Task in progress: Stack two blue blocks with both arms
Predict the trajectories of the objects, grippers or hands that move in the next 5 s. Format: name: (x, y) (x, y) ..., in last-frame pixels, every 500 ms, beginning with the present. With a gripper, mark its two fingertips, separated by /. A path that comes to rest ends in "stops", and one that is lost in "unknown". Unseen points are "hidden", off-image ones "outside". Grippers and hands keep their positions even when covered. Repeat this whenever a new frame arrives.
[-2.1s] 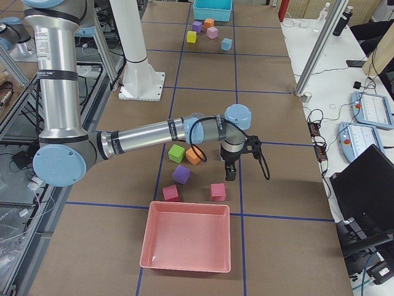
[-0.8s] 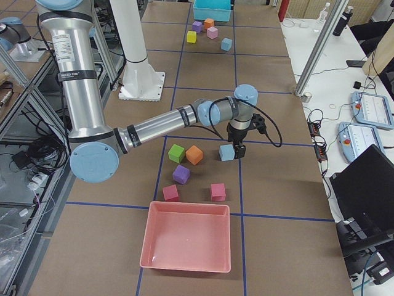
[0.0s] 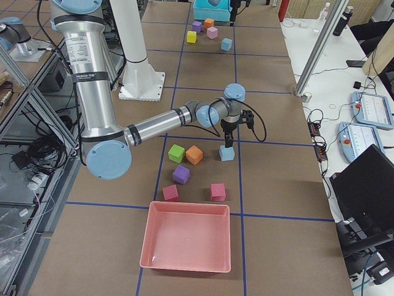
light blue block: (227, 152) (227, 152) (227, 152) (227, 152) (227, 152) (227, 152) (227, 152) (227, 150) (228, 132) (230, 113) (224, 101)
robot's left gripper: (233, 21)/(231, 26) (233, 23)/(231, 28) (233, 23)/(231, 28) (233, 24)/(231, 28) (233, 24)/(230, 29) (233, 24)/(230, 29) (233, 24)/(230, 29) (233, 25)/(230, 30) (234, 28)/(231, 33) (233, 32)/(231, 37) (233, 35)/(230, 40)
robot's right gripper: (225, 132)/(227, 147) (228, 137)/(231, 151) (228, 139)/(232, 153) (228, 141)/(232, 155) (229, 146)/(233, 160) (228, 145)/(232, 158) (227, 146)/(230, 157) (228, 145)/(231, 154) (232, 129)/(235, 137) (232, 108)/(233, 116) (227, 93)/(227, 101)

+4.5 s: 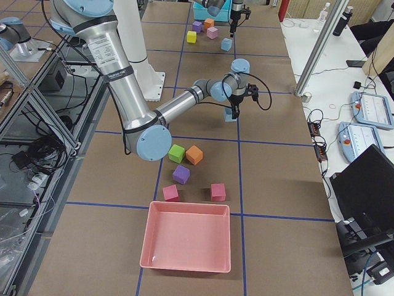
light blue block: (230, 114) (225, 102) (219, 90) (214, 89) (210, 89) (205, 89) (203, 87) (203, 84) (205, 85) (208, 86) (210, 87)
robot's left gripper: (233, 32)/(231, 37) (233, 35)/(230, 40) (232, 37)/(229, 42) (232, 38)/(228, 43) (230, 39)/(227, 44) (229, 41)/(226, 46) (228, 43)/(225, 47) (227, 43)/(225, 47) (227, 43)/(225, 46) stops
robot's right gripper: (232, 109)/(233, 117) (227, 93)/(227, 101) (222, 86)/(221, 94) (218, 86)/(216, 93) (213, 85)/(211, 92) (208, 86)/(206, 93) (205, 86)/(203, 92) (205, 81)/(204, 87) (207, 81)/(205, 87) (208, 78)/(206, 87) (213, 75)/(211, 85)

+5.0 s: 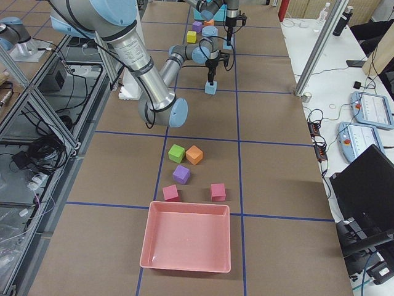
light blue block: (228, 43) hidden hidden hidden hidden hidden hidden hidden hidden (209, 80) (209, 80)
robot's left gripper: (228, 42)/(228, 45) (232, 44)/(232, 48) (232, 53)/(232, 57) (227, 63)/(228, 67) (225, 68)/(225, 73) (223, 71)/(223, 75) (217, 73)/(217, 78) (213, 75)/(212, 80) (211, 76)/(211, 81) stops
robot's right gripper: (214, 75)/(211, 85) (222, 80)/(221, 91) (228, 91)/(229, 102) (230, 96)/(232, 107) stops

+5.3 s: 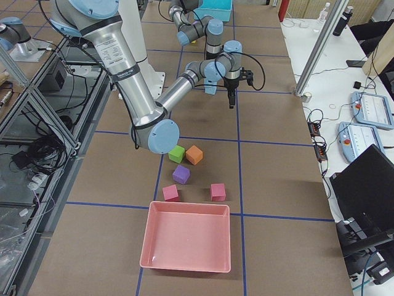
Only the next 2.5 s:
robot's left gripper: (210, 74)/(209, 82) (213, 69)/(213, 76) (225, 49)/(223, 56) (241, 19)/(237, 26) outside outside
robot's right gripper: (230, 97)/(231, 108) (232, 96)/(234, 107) (244, 97)/(248, 108) (250, 115)/(254, 129) (240, 147)/(242, 165) (228, 159)/(229, 179)

